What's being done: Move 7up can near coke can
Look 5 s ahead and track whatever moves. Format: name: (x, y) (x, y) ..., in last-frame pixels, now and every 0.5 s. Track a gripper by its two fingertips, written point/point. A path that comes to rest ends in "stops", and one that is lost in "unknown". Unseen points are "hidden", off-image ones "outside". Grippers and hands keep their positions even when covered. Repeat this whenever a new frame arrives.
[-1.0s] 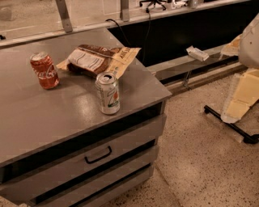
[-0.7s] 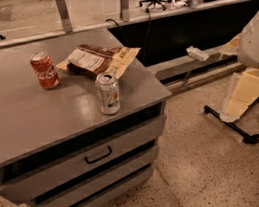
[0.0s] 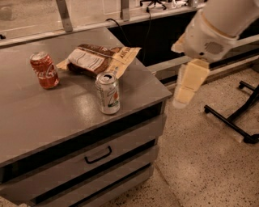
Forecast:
silver 7up can: (108, 93) (108, 93) (108, 93) (108, 94) (108, 94) (108, 95) (107, 95) (103, 89) (89, 72) (76, 61) (67, 58)
robot gripper with yellow fingers: (178, 106)/(173, 49) (140, 109)/(132, 58) (120, 112)/(112, 64) (110, 111)/(103, 70) (106, 106)/(103, 82) (106, 105)/(102, 84) (105, 105)/(102, 84) (101, 99)/(98, 79) (87, 80)/(85, 61) (73, 68)/(72, 50) (65, 64)/(64, 47)

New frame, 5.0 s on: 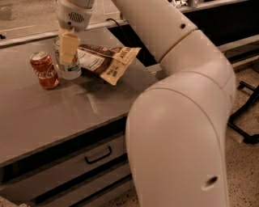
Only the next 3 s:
silver 7up can: (67, 58) (64, 61) (62, 61) (69, 76) (71, 81) stops
robot gripper with yellow fingers: (65, 64)/(64, 47) (61, 68)/(60, 51) (59, 68)/(58, 51) (61, 72)/(59, 42) (72, 72)/(70, 37) (87, 71)/(84, 34) (103, 70)/(99, 31)

